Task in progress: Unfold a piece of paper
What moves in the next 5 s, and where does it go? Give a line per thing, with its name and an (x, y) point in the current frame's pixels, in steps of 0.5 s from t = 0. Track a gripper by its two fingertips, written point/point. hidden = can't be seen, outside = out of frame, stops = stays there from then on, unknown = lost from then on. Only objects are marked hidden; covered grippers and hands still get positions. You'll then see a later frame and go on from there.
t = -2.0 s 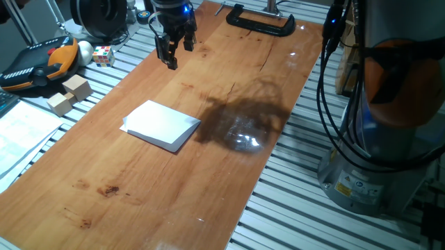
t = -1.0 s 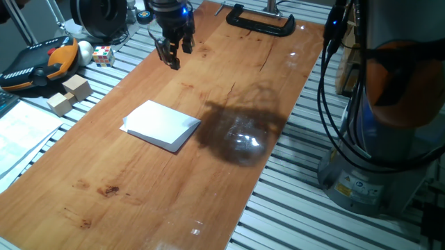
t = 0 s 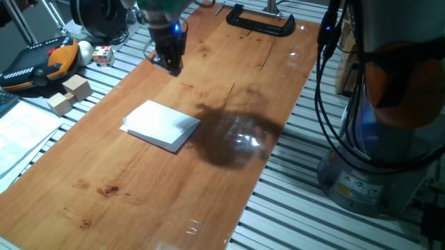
gripper: (176, 73)/(176, 73) (171, 84)/(172, 84) (165, 91)/(165, 91) (161, 95)/(161, 95) (157, 99)/(157, 99) (156, 101)/(156, 101) (156, 101)/(156, 101) (156, 101)/(156, 101) (153, 101)/(154, 101) (148, 104)/(148, 104) (141, 108)/(141, 108)

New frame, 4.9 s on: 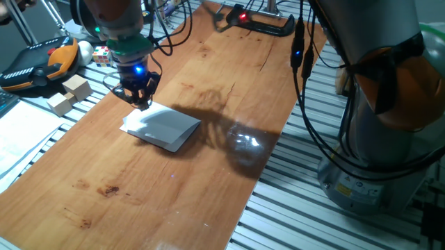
gripper: (142, 107)/(143, 107) (135, 111)/(139, 110) (128, 115)/(134, 113) (122, 117)/(131, 115) (121, 119)/(130, 118) (120, 121)/(130, 119) (119, 122)/(131, 120) (119, 121)/(131, 120) (120, 119)/(131, 118) (121, 120)/(130, 119) (126, 119)/(126, 119)

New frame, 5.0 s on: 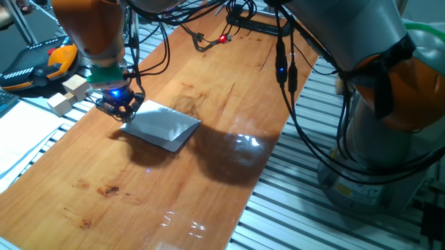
white sheet of paper: (161, 126) (161, 124) (162, 123) (163, 122) (165, 120) (168, 117) (170, 115) (171, 114) (174, 110) (175, 106) (177, 106)
gripper: (126, 119)/(126, 119) (127, 111)/(127, 111) (130, 104)/(130, 104) (133, 98)/(133, 98) (137, 94)/(137, 94) (142, 90)/(142, 90) (147, 88)/(147, 88) (151, 86)/(151, 86) (151, 87)/(154, 86) (148, 88)/(160, 82) (149, 90)/(163, 83)

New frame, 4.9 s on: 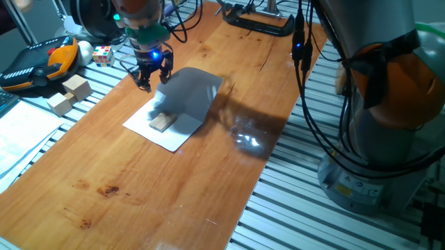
gripper: (149, 90)/(163, 83) (149, 89)/(164, 82) (150, 88)/(165, 79) (150, 87)/(166, 77) (148, 87)/(165, 77) (151, 90)/(166, 81) (154, 94)/(168, 85) (157, 97)/(170, 88) (158, 98)/(171, 90) stops

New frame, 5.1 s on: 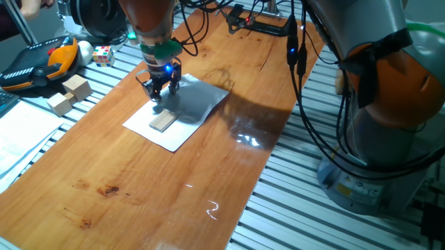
gripper: (159, 101)/(171, 93) (158, 102)/(171, 94) (158, 102)/(170, 94) (156, 99)/(169, 91) (154, 101)/(167, 93) (155, 104)/(168, 97) (156, 106)/(168, 99) (155, 102)/(167, 95) (150, 97)/(162, 90) (152, 88)/(156, 86) (153, 84)/(154, 84)

